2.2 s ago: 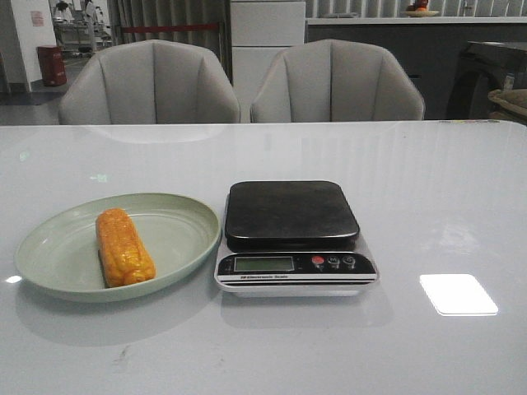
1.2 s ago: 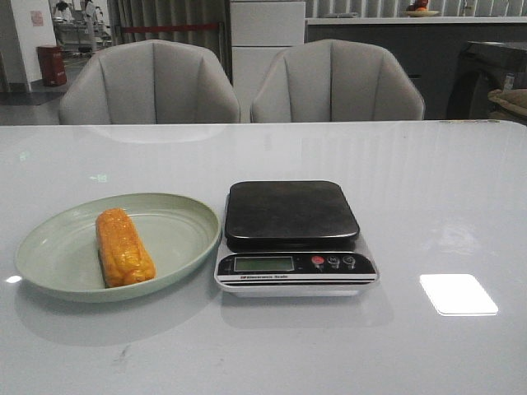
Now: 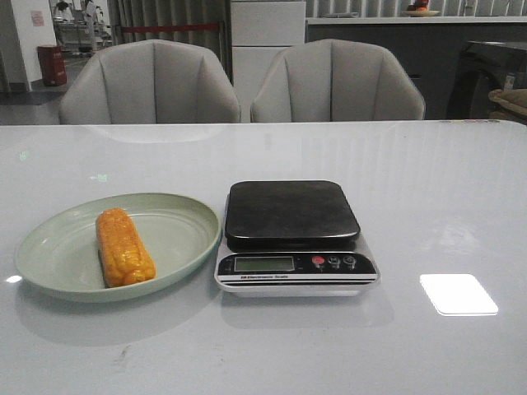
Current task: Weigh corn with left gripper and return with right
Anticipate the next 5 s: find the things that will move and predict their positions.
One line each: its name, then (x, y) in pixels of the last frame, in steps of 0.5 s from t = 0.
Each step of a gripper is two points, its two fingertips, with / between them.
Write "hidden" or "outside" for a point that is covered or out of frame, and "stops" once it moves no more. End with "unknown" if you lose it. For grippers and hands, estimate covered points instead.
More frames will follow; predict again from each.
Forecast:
orange corn cob: (124, 248) (124, 248) (124, 248) (125, 247) (131, 244) (203, 179) (272, 186) (295, 203) stops
robot's left gripper: outside outside outside/(24, 142) (95, 214)/(153, 211) (127, 264)/(160, 262) (202, 185)/(229, 182) (284, 210)/(314, 207) (283, 206)/(330, 201) (209, 108)/(258, 101) outside/(15, 85) outside

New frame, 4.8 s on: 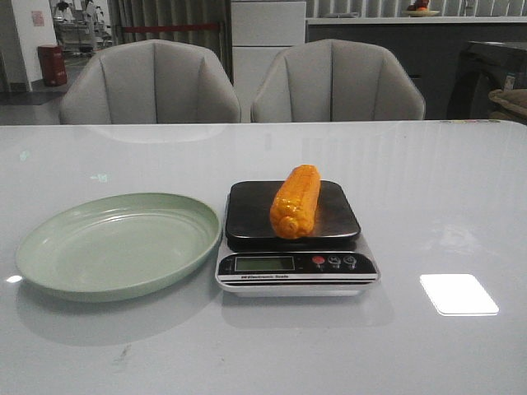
orange corn cob: (296, 202) (296, 202) (296, 202) (296, 202) (296, 202) (296, 202) (296, 203) (238, 175) (177, 207) (116, 242) (109, 248)
robot's right gripper: outside outside outside outside (500, 43)/outside (330, 81)/(390, 99) (297, 167)/(353, 180) (258, 167)/(298, 179) (138, 205)/(185, 219) (157, 163)/(219, 178) (317, 99)/(377, 103)

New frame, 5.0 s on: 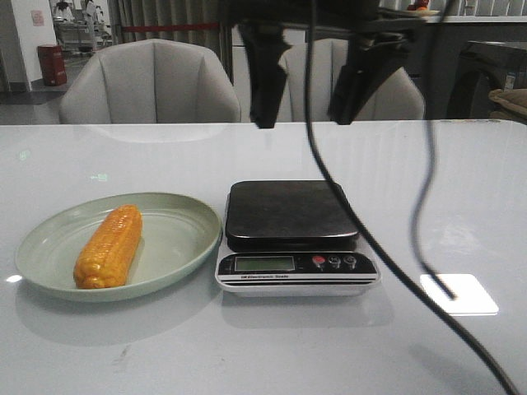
robot's right gripper: (313, 103)/(372, 107) (474, 8)/outside outside stops

